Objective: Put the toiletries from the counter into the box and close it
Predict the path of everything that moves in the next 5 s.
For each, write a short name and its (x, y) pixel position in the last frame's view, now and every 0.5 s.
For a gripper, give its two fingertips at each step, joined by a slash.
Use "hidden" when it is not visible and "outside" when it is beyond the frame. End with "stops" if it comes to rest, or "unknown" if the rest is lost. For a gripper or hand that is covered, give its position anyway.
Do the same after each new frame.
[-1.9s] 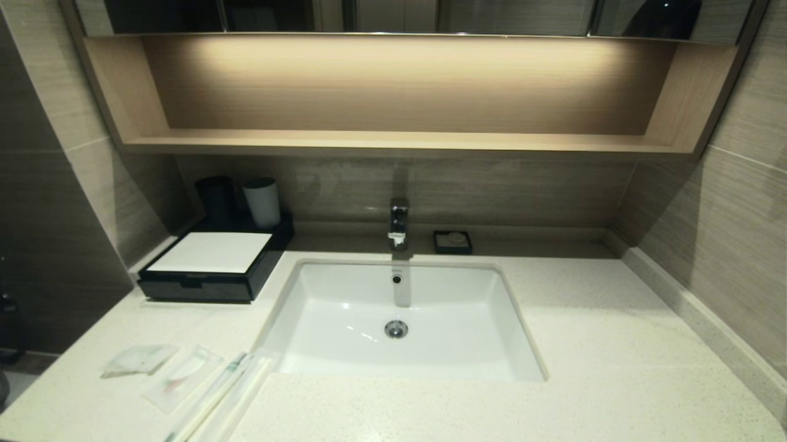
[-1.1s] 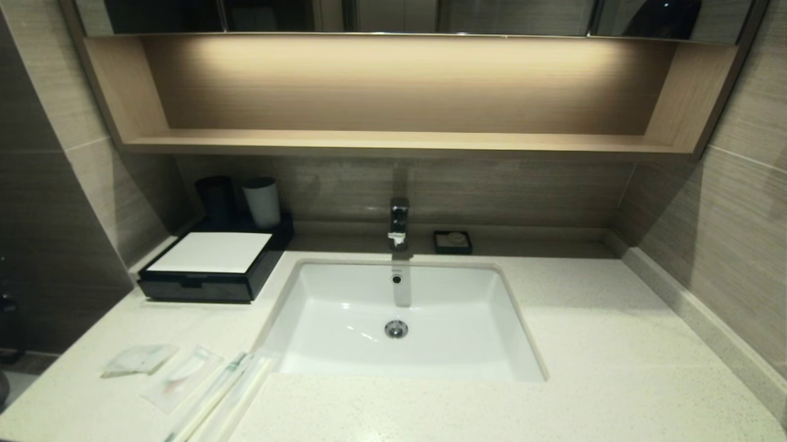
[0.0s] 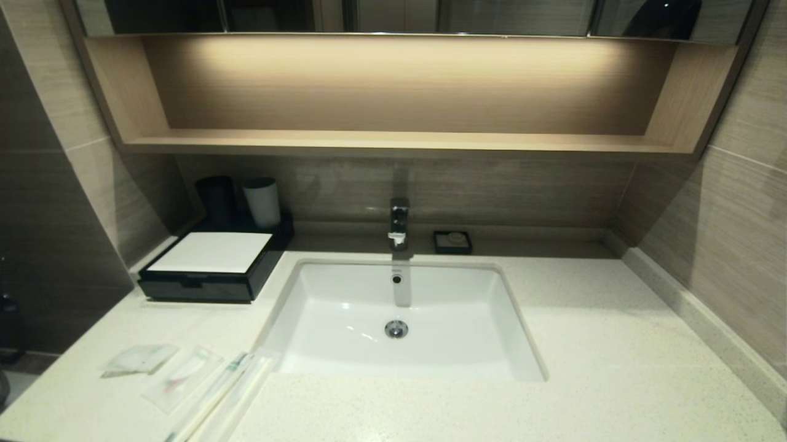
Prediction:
robot's left gripper: outside outside/(3, 360) (71, 288)/(74, 288) (98, 306)/(100, 306) (137, 302)/(139, 302) (163, 295)/(165, 295) (181, 289)/(182, 289) (183, 285)/(185, 285) (180, 286)/(181, 286) (185, 289)/(187, 289) (189, 283)/(190, 283)

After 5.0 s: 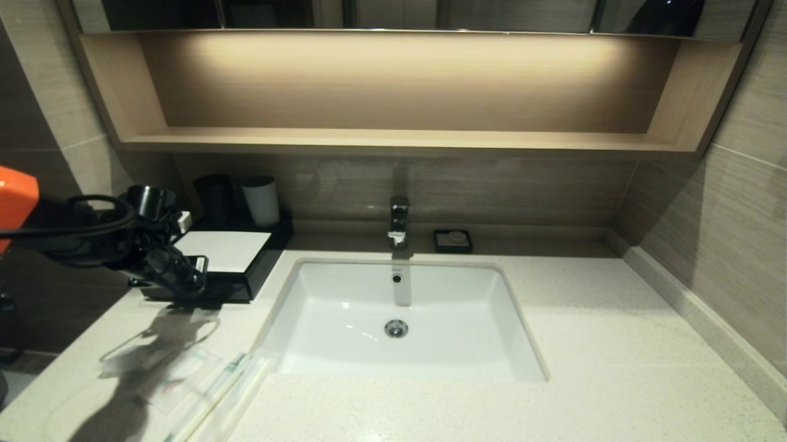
black box drawer: (209, 270) (208, 271) (205, 276) (194, 288) (184, 297) (177, 305) (170, 314) stops
small white packet: (139, 360) (139, 360) (139, 360) (139, 360) (139, 360) (133, 366) (126, 372) stops
flat clear sachet: (182, 378) (182, 378) (182, 378) (182, 378) (182, 378) (178, 383) (173, 389) stops
robot's left gripper: (189, 283)/(190, 283) (192, 289)/(194, 289) (194, 293)/(195, 293) (171, 314)/(172, 314) (160, 320)/(162, 321) (151, 344)/(152, 344) (141, 337)/(143, 337) (135, 309)/(136, 309) (81, 369)/(83, 370) (68, 375)/(95, 375) (64, 371)/(124, 369)

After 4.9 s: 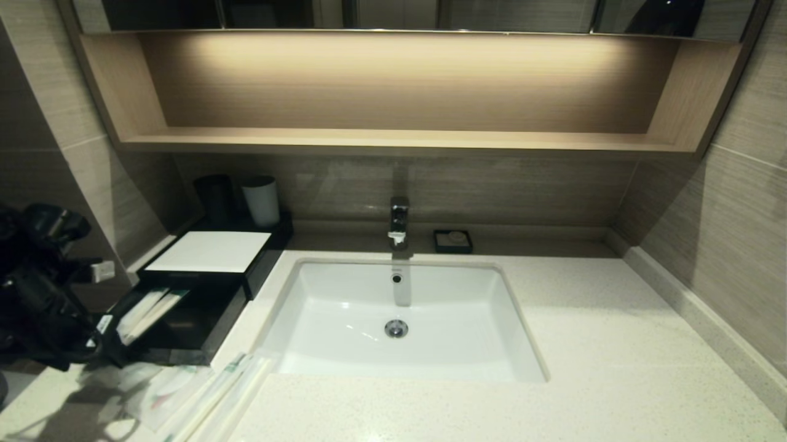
small white packet: (122, 376) (122, 376) (122, 376) (126, 379) (127, 381) (111, 362) (119, 332) (135, 318) (139, 319) stops
robot's left gripper: (64, 369)/(121, 368) (66, 381)/(135, 379) (67, 386)/(141, 384) (94, 386)/(132, 385) (111, 388)/(113, 388) (87, 383)/(89, 383) (109, 331)/(111, 331) (131, 320)/(133, 320) (124, 327)/(140, 327) (101, 324)/(151, 322) (68, 348)/(102, 349)

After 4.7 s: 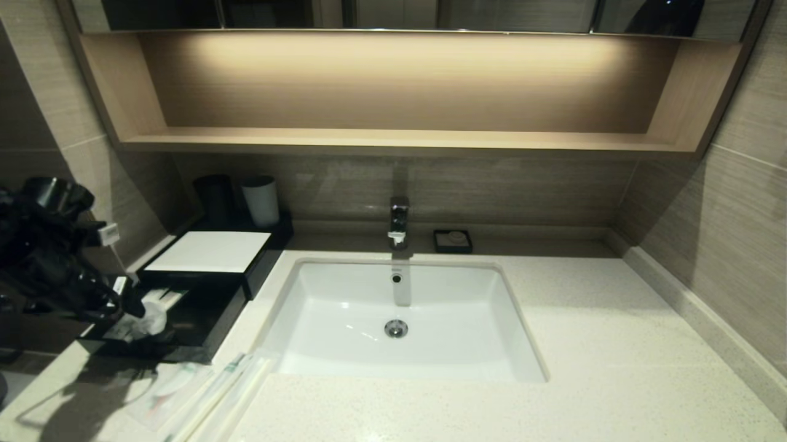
wrapped toothbrush: (204, 400) (204, 400) (204, 400) (204, 400) (204, 400) (204, 400) (204, 400) (204, 400) (200, 401) (190, 401) (183, 383)
wrapped toothbrush: (220, 404) (220, 404) (220, 404) (220, 404) (220, 404) (220, 404) (220, 404) (220, 404) (213, 406) (200, 403) (192, 385)
robot's left gripper: (83, 320)/(140, 319) (79, 370)/(81, 370) (126, 404)/(128, 405) (157, 370)/(191, 381) (161, 389)/(208, 410) (152, 402)/(206, 428) (145, 407)/(201, 432) (145, 409)/(202, 433) (158, 417)/(195, 433) (178, 423)/(181, 424) (178, 402)/(181, 403)

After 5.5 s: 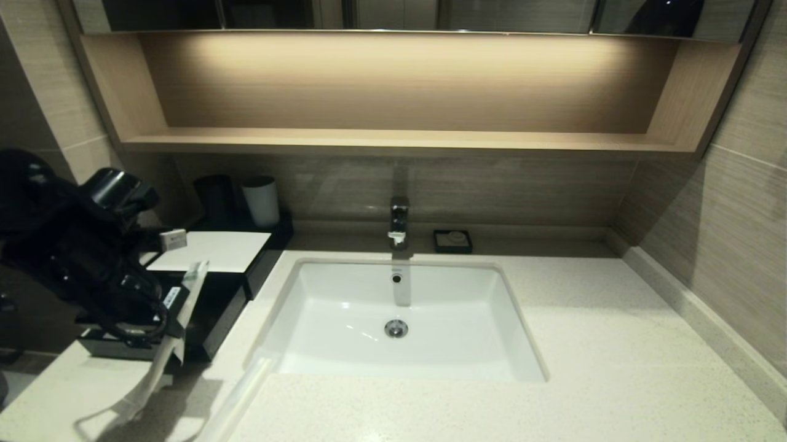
flat clear sachet: (164, 327) (143, 324) (131, 328) (103, 323) (82, 335) (77, 345) (78, 347) (95, 331) (116, 316) (133, 305) (136, 306)
wrapped toothbrush: (165, 339) (141, 338) (128, 343) (98, 337) (71, 346) (65, 358) (65, 362) (81, 344) (108, 330) (131, 320) (133, 321)
wrapped toothbrush: (171, 341) (146, 340) (133, 346) (103, 341) (78, 350) (75, 364) (75, 367) (89, 348) (114, 333) (136, 322) (138, 323)
robot's left gripper: (172, 337)/(175, 337) (149, 341)/(153, 341) (137, 345)/(141, 345) (101, 330)/(105, 330) (79, 341)/(84, 341) (76, 362)/(80, 361) (73, 369)/(77, 369) (90, 350)/(94, 350) (127, 318)/(130, 317) (138, 318)/(141, 318) (139, 320)/(143, 319)

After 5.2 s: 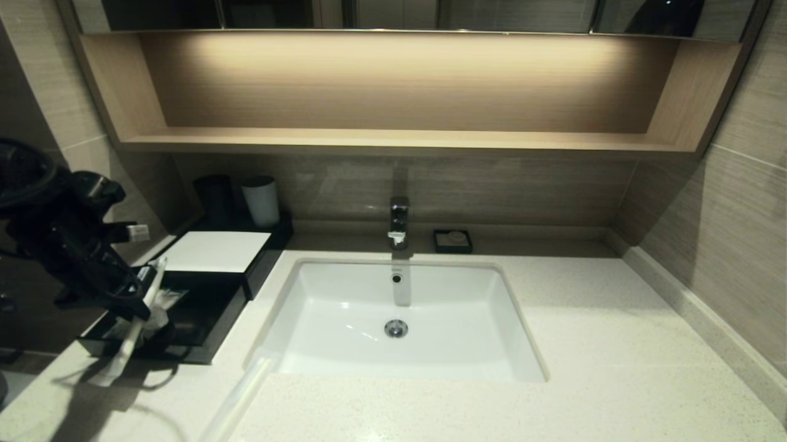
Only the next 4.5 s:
wrapped toothbrush: (134, 322) (134, 322) (134, 322) (140, 327) (148, 333) stops
wrapped toothbrush: (139, 323) (139, 323) (139, 323) (145, 330) (151, 338) stops
robot's left gripper: (140, 321)/(143, 321) (139, 320)/(143, 320) (139, 321)/(143, 321) (138, 323)/(142, 323) (119, 326)/(160, 322) (97, 325)/(158, 319) (41, 356)/(121, 345) outside/(86, 395) (12, 401)/(75, 396) (54, 395)/(56, 395)

